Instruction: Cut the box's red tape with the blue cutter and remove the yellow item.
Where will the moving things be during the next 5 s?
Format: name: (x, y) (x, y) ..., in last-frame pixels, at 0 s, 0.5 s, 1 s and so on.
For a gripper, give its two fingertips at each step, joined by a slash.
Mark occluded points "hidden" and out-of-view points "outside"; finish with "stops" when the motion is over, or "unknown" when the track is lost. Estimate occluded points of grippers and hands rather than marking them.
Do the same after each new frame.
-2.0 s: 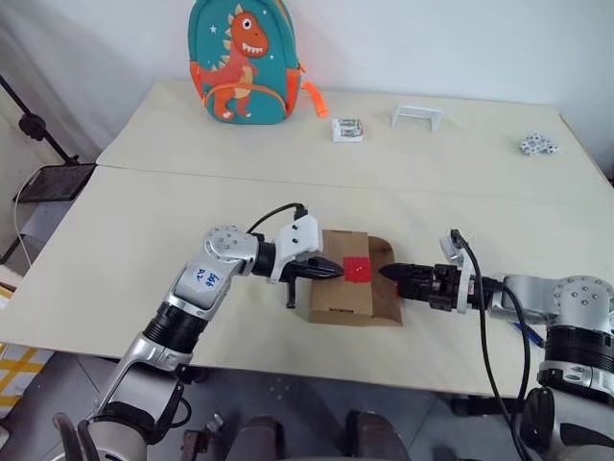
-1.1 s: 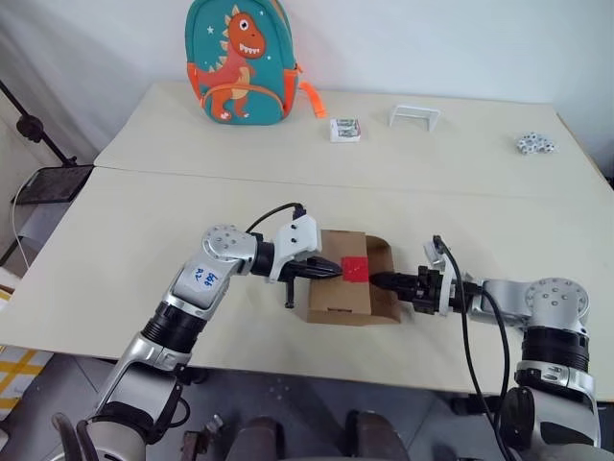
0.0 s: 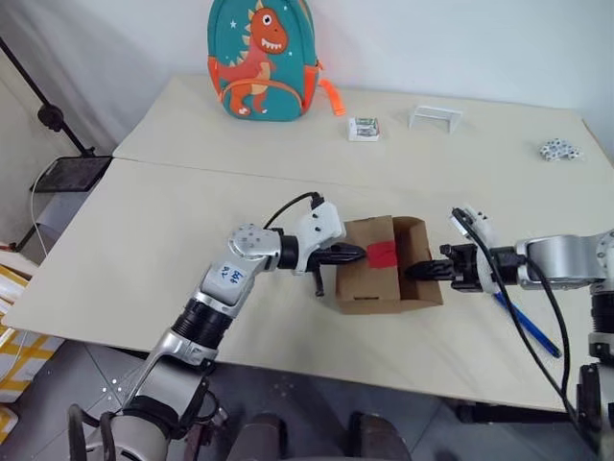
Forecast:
cardboard box with red tape: (389, 266) (412, 256) (427, 246) (437, 237) (435, 235) (429, 232) (426, 232) (430, 236) (433, 240) (425, 241) (412, 243)
left gripper: (366, 252)/(366, 255) (383, 243)/(382, 246) (391, 245)/(390, 248) (394, 251)/(393, 254) (389, 263)/(388, 266) (382, 246)/(381, 249) (422, 224)/(421, 227) (414, 229)/(413, 232) (395, 231)/(394, 234) (367, 248)/(366, 251) (341, 268)/(340, 271)
right gripper: (404, 272)/(409, 275) (429, 261)/(434, 264) (444, 245)/(448, 248) (452, 229)/(457, 232) (448, 226)/(453, 229) (444, 224)/(449, 226) (440, 223)/(444, 226) (450, 226)/(455, 229) (462, 233)/(467, 236) (458, 236)/(463, 238) (449, 236)/(453, 239)

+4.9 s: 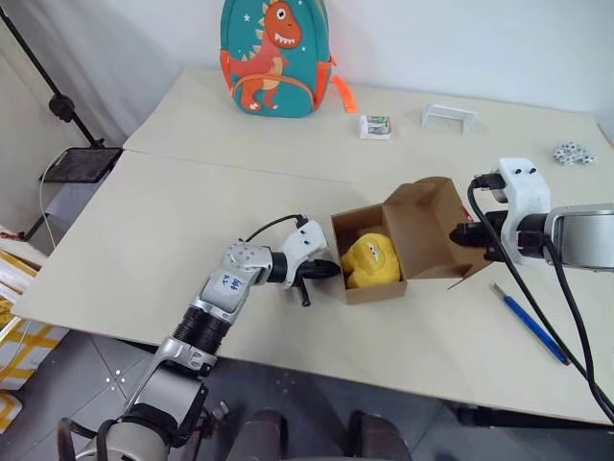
cardboard box with red tape: (413, 242) (413, 248) (422, 249) (429, 241) (424, 240) (428, 241) (429, 240) (432, 240) (431, 242) (420, 248) (409, 254)
yellow plush toy: (371, 262) (375, 264) (380, 267) (380, 267) (374, 265) (377, 266) (378, 266) (384, 268) (397, 263) (376, 253) (296, 251)
left gripper: (341, 268)/(340, 271) (344, 263)/(343, 265) (339, 256)/(338, 259) (314, 253)/(313, 257) (272, 243)/(273, 250) (274, 226)/(277, 263) (365, 227)/(362, 265) (385, 254)/(383, 273) (398, 250)/(397, 262) (372, 238)/(374, 248) (286, 236)/(296, 247)
right gripper: (449, 235)/(454, 238) (446, 246)/(451, 248) (442, 240)/(448, 244) (463, 206)/(460, 214) (517, 186)/(488, 205) (514, 223)/(484, 274) (535, 238)/(502, 300) (537, 247)/(506, 315) (523, 252)/(495, 316) (501, 250)/(477, 313) (464, 246)/(445, 309)

